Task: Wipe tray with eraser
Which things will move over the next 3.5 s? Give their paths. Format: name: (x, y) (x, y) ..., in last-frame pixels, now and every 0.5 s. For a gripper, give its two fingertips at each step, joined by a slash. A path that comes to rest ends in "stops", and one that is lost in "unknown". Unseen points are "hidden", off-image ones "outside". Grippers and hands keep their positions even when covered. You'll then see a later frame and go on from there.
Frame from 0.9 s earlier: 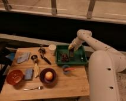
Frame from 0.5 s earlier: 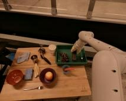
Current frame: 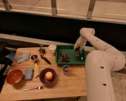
dark rectangular eraser: (77, 52) (77, 54) (76, 55) (76, 56) (75, 56) (74, 57) (74, 55) (74, 53)
robot's right gripper: (78, 49)/(78, 49) (75, 49)/(76, 49) (74, 53)/(75, 53) (79, 50)/(79, 50) (76, 48)/(76, 48) (75, 52)/(75, 53) (78, 50)/(79, 50) (75, 49)/(76, 49)

